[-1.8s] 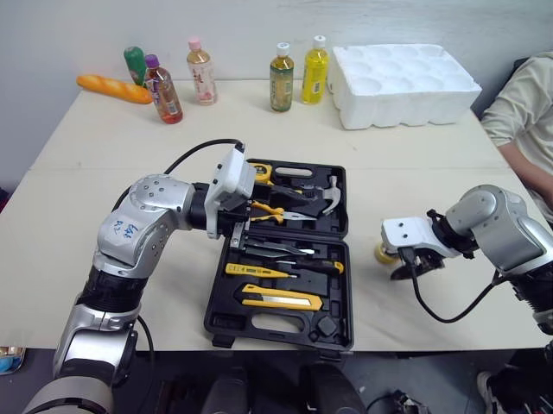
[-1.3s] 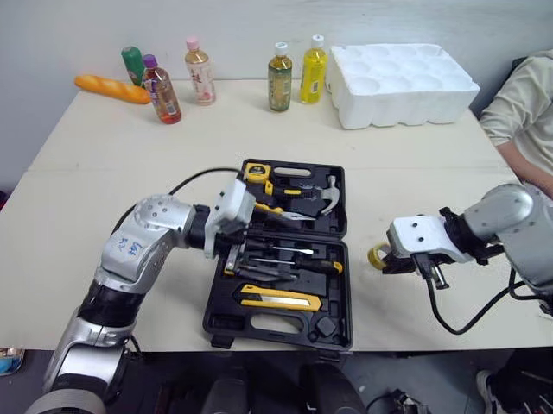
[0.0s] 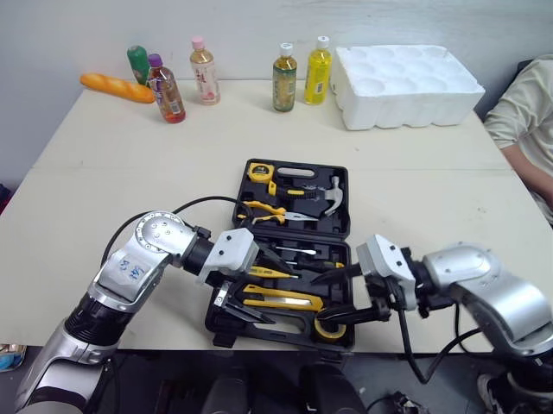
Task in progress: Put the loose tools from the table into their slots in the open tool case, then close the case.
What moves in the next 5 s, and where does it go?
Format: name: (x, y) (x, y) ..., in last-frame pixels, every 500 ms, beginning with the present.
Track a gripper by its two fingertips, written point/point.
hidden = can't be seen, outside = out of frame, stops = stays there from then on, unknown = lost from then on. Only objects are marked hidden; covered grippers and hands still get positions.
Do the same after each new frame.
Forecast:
yellow tape roll: (328, 323) (328, 324) (327, 324) (327, 324) (333, 324) (340, 323) (341, 320) (342, 318) (344, 316) (345, 314) (355, 306)
black plastic tool case: (283, 256) (283, 256) (283, 256) (283, 256) (288, 256) (293, 256) (293, 255) (293, 253) (293, 251) (294, 249) (299, 243)
left gripper: (295, 273)/(276, 323) (296, 274)/(278, 323) (295, 266)/(279, 317) (237, 225)/(238, 248) (232, 222)/(235, 233) (244, 230)/(244, 235) (244, 217)/(243, 222) (244, 204)/(242, 209) (245, 199)/(244, 204) (248, 205)/(248, 209) (248, 206)/(248, 210)
right gripper: (310, 282)/(316, 317) (314, 314)/(315, 325) (314, 321)/(314, 327) (356, 270)/(355, 276) (358, 249)/(357, 253) (347, 237)/(347, 241) (347, 223)/(347, 228) (347, 209)/(347, 214) (344, 202)/(344, 206) (338, 204)/(338, 208) (338, 200)/(338, 205)

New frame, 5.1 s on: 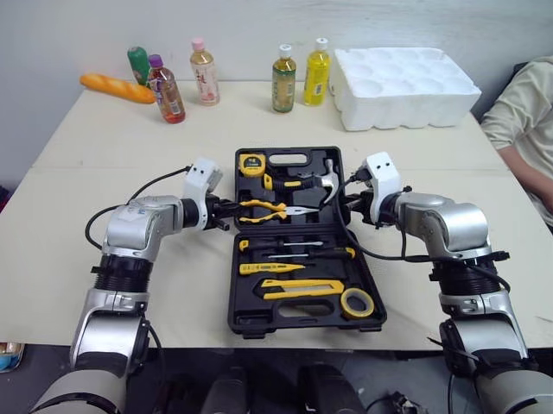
yellow tape roll: (357, 304) (352, 271) (354, 273) hidden hidden hidden hidden hidden hidden hidden hidden
black plastic tool case: (301, 241) (307, 190) (310, 229) (311, 247) (311, 247) (312, 246) (313, 245) (309, 258) (310, 269) stops
left gripper: (248, 206)/(248, 210) (250, 169)/(249, 173) (194, 221)/(207, 244) (142, 236)/(160, 261) (178, 209)/(190, 224) (235, 188)/(235, 191) (260, 190)/(260, 194) (256, 221)/(255, 224) (264, 236)/(263, 241) (319, 194)/(318, 199) (353, 222)/(351, 227)
right gripper: (339, 199)/(339, 204) (352, 170)/(353, 175) (392, 220)/(383, 247) (442, 260)/(432, 295) (420, 285)/(416, 308) (384, 296)/(384, 301) (364, 290)/(365, 295) (368, 270)/(368, 275) (381, 256)/(381, 261) (401, 258)/(401, 262) (391, 257)/(391, 262)

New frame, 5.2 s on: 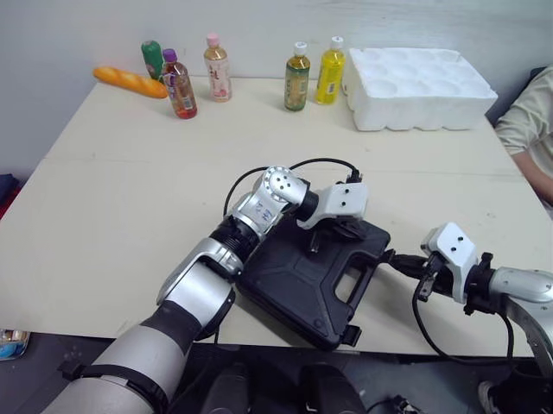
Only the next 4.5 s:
left gripper: (366, 233)/(364, 238) (362, 234)/(359, 239) (360, 232)/(358, 237) (345, 230)/(343, 234) (329, 311)/(325, 315) (326, 312)/(321, 316) (327, 309)/(322, 313) (328, 310)/(324, 315) (284, 267)/(280, 282) (229, 212)/(225, 241)
right gripper: (386, 256)/(386, 261) (378, 253)/(378, 257) (374, 251)/(374, 255) (419, 275)/(418, 280) (374, 335)/(373, 341) (356, 329)/(356, 335) (343, 323)/(343, 328) (344, 328)/(344, 333) (396, 299)/(389, 320) (461, 262)/(445, 303)

